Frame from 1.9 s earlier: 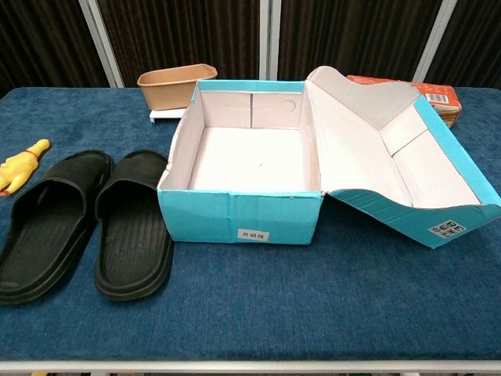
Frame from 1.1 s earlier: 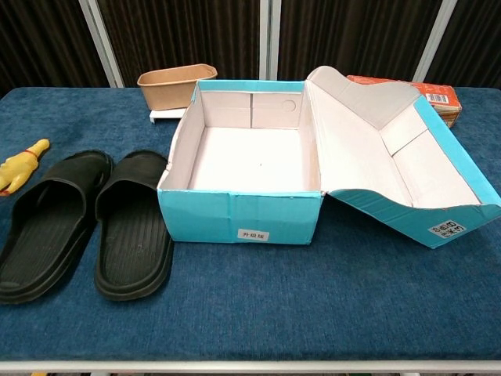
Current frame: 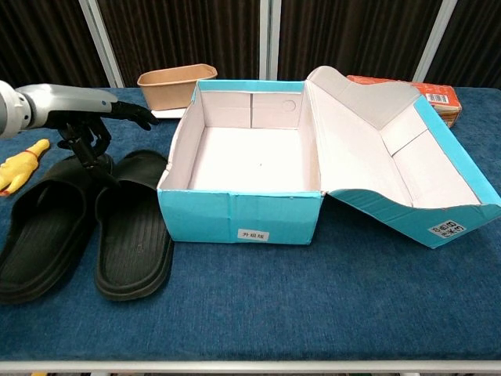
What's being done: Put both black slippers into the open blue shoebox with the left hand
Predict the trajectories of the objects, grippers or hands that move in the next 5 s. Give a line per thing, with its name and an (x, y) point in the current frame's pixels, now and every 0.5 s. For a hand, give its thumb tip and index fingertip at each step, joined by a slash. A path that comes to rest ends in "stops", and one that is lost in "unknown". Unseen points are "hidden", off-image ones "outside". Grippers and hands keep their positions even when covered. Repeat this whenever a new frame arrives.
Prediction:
black slipper: (135, 223) (133, 224) (109, 201) (112, 112) (220, 43) (264, 77) (266, 107) (273, 126) (275, 146) (276, 160) (276, 156)
left robot hand: (119, 186)/(150, 129) (121, 200)/(147, 150) (100, 168)/(115, 135) (99, 83)/(107, 54) (214, 26)/(217, 9) (247, 59)/(249, 33) (248, 88)/(251, 57) (254, 111)/(256, 77) (262, 135)/(258, 104) (264, 153)/(258, 117) (260, 149)/(258, 94)

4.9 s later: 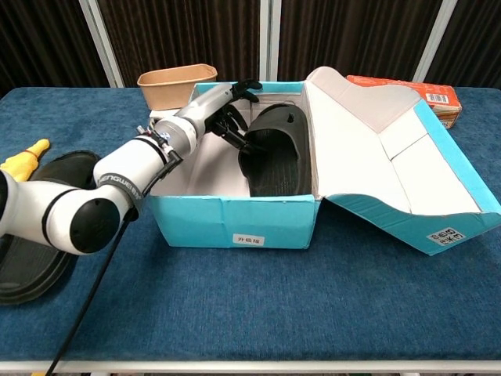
black slipper: (42, 228) (42, 228) (42, 228) (42, 228) (41, 237) (50, 148) (146, 70) (212, 80) (226, 116) (228, 141) (227, 150)
blue shoebox with hinged lid: (310, 165) (309, 164) (308, 164) (308, 164) (308, 164) (308, 164) (308, 164) (308, 164) (308, 166) (304, 166) (300, 165)
left robot hand: (262, 151)/(259, 100) (251, 141)/(253, 71) (104, 124)/(121, 72) (47, 186)/(75, 138) (40, 198)/(56, 164) (35, 107)/(39, 80) (131, 35)/(134, 12) (196, 48)/(194, 16) (212, 88)/(209, 56) (217, 121)/(213, 92) (217, 143)/(211, 113)

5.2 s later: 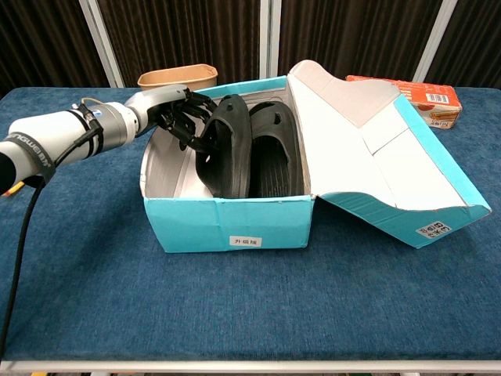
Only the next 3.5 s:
black slipper: (225, 152) (227, 156) (222, 155) (216, 153) (214, 152) (214, 153) (211, 154) (210, 151)
left robot hand: (217, 150)/(210, 119) (214, 160)/(213, 121) (208, 154)/(232, 94) (202, 142)/(232, 84) (213, 123)/(230, 84) (219, 155)/(231, 123) (206, 151)/(220, 117) (179, 96)/(193, 54)

